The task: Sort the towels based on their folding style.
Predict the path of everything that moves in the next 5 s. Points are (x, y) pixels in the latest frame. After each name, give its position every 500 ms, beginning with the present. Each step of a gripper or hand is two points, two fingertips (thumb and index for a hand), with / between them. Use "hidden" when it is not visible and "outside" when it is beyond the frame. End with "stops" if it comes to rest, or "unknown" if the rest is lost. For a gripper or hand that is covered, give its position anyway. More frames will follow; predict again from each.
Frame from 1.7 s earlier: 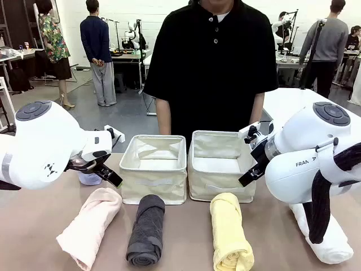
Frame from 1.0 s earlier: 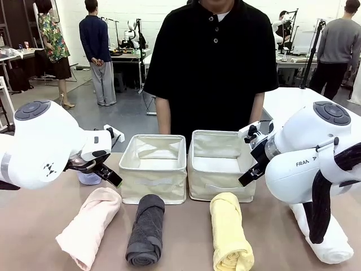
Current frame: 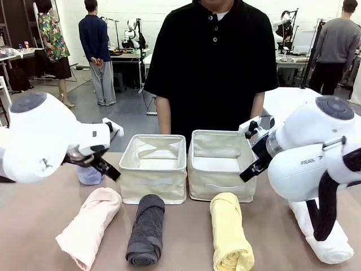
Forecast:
hand on the left: (172, 161)/(168, 171) (172, 161)/(168, 171) (172, 161)/(168, 171) (172, 161)/(168, 171) (172, 161)/(168, 171) (172, 161)/(168, 171) (172, 161)/(168, 171) (167, 167)/(160, 176) (155, 181)/(139, 191) (142, 196)/(118, 206) (130, 211)/(98, 221)
hand on the right: (240, 162)/(244, 172) (240, 162)/(244, 172) (240, 162)/(244, 172) (240, 162)/(244, 172) (240, 162)/(244, 172) (240, 162)/(244, 172) (240, 162)/(244, 172) (240, 161)/(243, 172) (238, 160)/(241, 170) (236, 159)/(240, 169) (234, 157)/(238, 168)
robot's left gripper: (117, 179)/(99, 167) (73, 136)/(53, 121) (52, 108)/(31, 93) (55, 110)/(35, 95) (55, 110)/(35, 95) (54, 109)/(34, 94) (9, 73)/(1, 75) outside outside outside outside
robot's right gripper: (261, 166)/(242, 179) (275, 105)/(250, 119) (278, 83)/(251, 98) (277, 83)/(250, 98) (277, 83)/(250, 98) (279, 82)/(254, 95) (339, 71)/(324, 68) outside outside outside outside

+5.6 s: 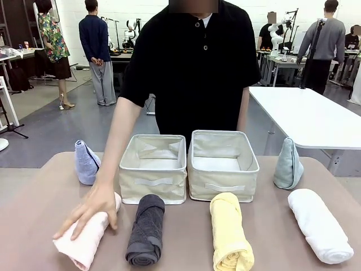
rolled pink towel: (89, 229) (83, 200) (157, 152) (214, 139) (218, 152) (219, 158) stops
hand on the left: (115, 228)/(73, 239) (105, 197)/(70, 203) (178, 148)/(161, 156) (236, 139)/(229, 150) (240, 149)/(236, 159) (230, 149)/(227, 158) (171, 158)/(168, 168) (157, 160)/(153, 170) (156, 161)/(152, 171) (168, 160)/(164, 170) (169, 157)/(165, 167)
hand on the right: (232, 156)/(236, 166) (235, 157)/(238, 167) (239, 160)/(243, 170) (243, 161)/(246, 172) (242, 161)/(246, 171) (238, 160)/(242, 170) (229, 159)/(233, 169) (226, 159)/(230, 169) (228, 159)/(231, 169) (232, 147)/(233, 156) (225, 186)/(241, 201)
robot's left gripper: outside outside outside outside outside (14, 127)/(29, 117) (71, 128)/(56, 115) (71, 125)/(56, 112) (72, 124)/(56, 112) (81, 129)/(53, 128) (81, 148)/(52, 149)

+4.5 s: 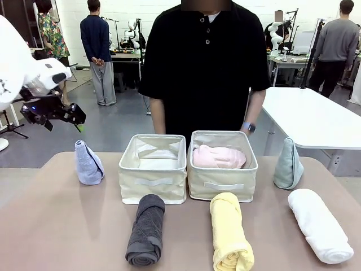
rolled yellow towel: (230, 233) (230, 231) (228, 212) (220, 147) (222, 166) stops
triangle-folded blue towel: (89, 165) (89, 165) (89, 165) (89, 165) (89, 165) (89, 165) (86, 157) (77, 139) (54, 115) (53, 114) hidden
hand on the left: (168, 160)/(164, 170) (169, 157)/(165, 167) (170, 155)/(166, 165) (169, 157)/(165, 166) (163, 158)/(159, 168) (157, 161)/(153, 170) (159, 161)/(155, 170) (164, 160)/(160, 170) (176, 141)/(172, 149) (173, 164)/(160, 176) (165, 209)/(139, 227)
hand on the right: (232, 147)/(233, 156) (225, 186)/(241, 201) (219, 202)/(243, 218) (217, 148)/(223, 154) (214, 147)/(219, 150) (223, 132)/(223, 137) (229, 157)/(232, 167) (233, 158)/(236, 168) (237, 160)/(240, 170) (237, 160)/(240, 170) (234, 158)/(238, 168)
robot's left gripper: (81, 129)/(53, 128) (81, 148)/(52, 149) (89, 147)/(62, 149) (95, 153)/(69, 156) (93, 151)/(76, 153) (92, 152)/(78, 154) (86, 151)/(81, 152) (77, 137)/(72, 137) (32, 86)/(27, 86) (40, 92)/(35, 91) outside

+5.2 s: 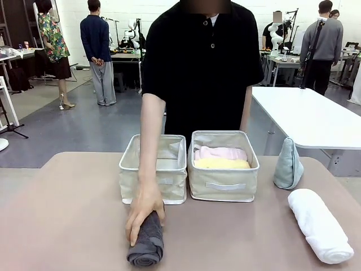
rolled dark gray towel: (147, 231) (184, 191) (221, 151) (223, 176) hidden hidden hidden hidden hidden hidden hidden
triangle-folded blue towel: hidden hidden (7, 110) (81, 129) (86, 130) (104, 133) (122, 136) (137, 138) (143, 145) (142, 153) (151, 153)
hand on the left: (163, 225)/(133, 244) (202, 189)/(182, 203) (240, 152)/(232, 162) (234, 171)/(226, 178) (229, 172)/(222, 180) (228, 171)/(222, 180) (227, 171)/(221, 179) (230, 164)/(226, 173) (228, 145)/(222, 152) (200, 126)/(199, 130) (170, 157)/(166, 167)
hand on the right: (234, 157)/(237, 167) (235, 158)/(239, 169) (237, 160)/(241, 170) (238, 160)/(241, 171) (237, 160)/(240, 170) (237, 160)/(241, 170) (238, 160)/(241, 170) (240, 160)/(243, 170) (243, 162)/(246, 172) (241, 162)/(244, 172) (236, 160)/(239, 170)
robot's left gripper: outside outside outside (64, 109)/(62, 107) (70, 112)/(68, 109) (78, 111)/(77, 108) (109, 114)/(110, 111) (129, 114)/(130, 110) (133, 126)/(134, 123) (134, 137)/(136, 133) (142, 139)/(143, 135)

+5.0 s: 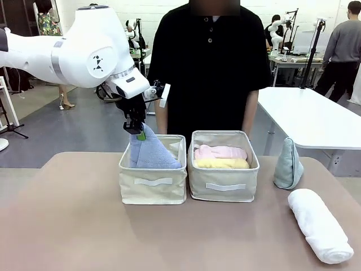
triangle-folded blue towel: (151, 153) (142, 163) (139, 166) stops
hand on the left: (170, 157)/(166, 167) (161, 159)/(157, 169) (156, 160)/(152, 170) (155, 161)/(151, 171) (162, 161)/(158, 170) (173, 160)/(169, 169) (174, 160)/(170, 170) (172, 160)/(168, 169) (170, 158)/(166, 168) (169, 157)/(165, 166) (168, 155)/(164, 165)
hand on the right: (236, 160)/(239, 170) (229, 159)/(232, 169) (226, 158)/(229, 168) (228, 158)/(231, 168) (232, 159)/(236, 169) (240, 162)/(244, 172) (243, 139)/(245, 152) (253, 103)/(249, 114) (288, 155)/(300, 167) (303, 208)/(335, 219) (300, 232)/(347, 243)
robot's left gripper: (142, 139)/(143, 135) (135, 152)/(136, 149) (130, 166)/(131, 163) (133, 166)/(134, 158) (132, 168)/(134, 152) (134, 156)/(137, 137) (91, 126)/(100, 105) (71, 133)/(80, 113) (67, 129)/(78, 110) outside/(6, 69) outside

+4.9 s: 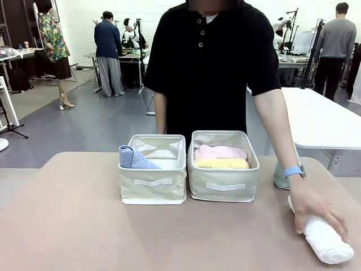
rolled white towel: (320, 226) (320, 228) (305, 205) (262, 147) (236, 149) (221, 150) stops
hand on the left: (168, 155)/(164, 165) (170, 156)/(166, 166) (170, 157)/(166, 167) (170, 158)/(166, 167) (170, 158)/(166, 167) (169, 158)/(165, 167) (166, 158)/(162, 167) (161, 159)/(157, 169) (158, 161)/(154, 170) (156, 161)/(152, 171) (155, 161)/(151, 171)
hand on the right: (299, 233)/(346, 242) (303, 229)/(350, 247) (287, 204)/(332, 220) (274, 145)/(285, 154) (227, 146)/(243, 156) (197, 149)/(216, 158) (201, 150)/(217, 160) (222, 150)/(227, 160) (225, 155)/(228, 166) stops
robot's right gripper: outside outside (338, 131)/outside outside outside outside outside (358, 119)/(335, 125) (354, 118)/(332, 123) (350, 120)/(325, 122) (309, 127)/(278, 122)

